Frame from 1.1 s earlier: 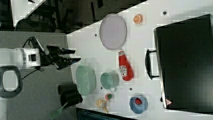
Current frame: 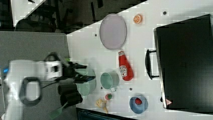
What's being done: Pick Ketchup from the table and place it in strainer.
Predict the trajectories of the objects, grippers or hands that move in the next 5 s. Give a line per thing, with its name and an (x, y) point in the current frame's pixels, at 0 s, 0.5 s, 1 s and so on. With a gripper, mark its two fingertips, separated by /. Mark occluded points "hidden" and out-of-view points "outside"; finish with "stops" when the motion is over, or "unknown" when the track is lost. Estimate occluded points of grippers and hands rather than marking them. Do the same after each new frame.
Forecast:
red ketchup bottle: (125, 67) (125, 67) (125, 66) (124, 65) (124, 64) (118, 64) (103, 68) (90, 70) (76, 72) (71, 76) (75, 79)
black robot gripper: (87, 67)/(95, 78) (101, 66)/(106, 70) (112, 65)/(116, 65) (118, 66)/(121, 66) (124, 68)/(127, 68) (122, 70)/(125, 71) (107, 74)/(111, 74) (94, 76)/(97, 76) (80, 78)/(84, 77) (74, 82)/(78, 81) (74, 83)/(79, 84)

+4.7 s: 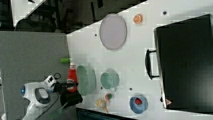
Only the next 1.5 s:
red ketchup bottle: (72, 79) (78, 79) (84, 80) (87, 81)
black robot gripper: (75, 85)/(78, 84) (74, 82)/(79, 83) (73, 80)/(80, 82) (72, 79)/(80, 81)

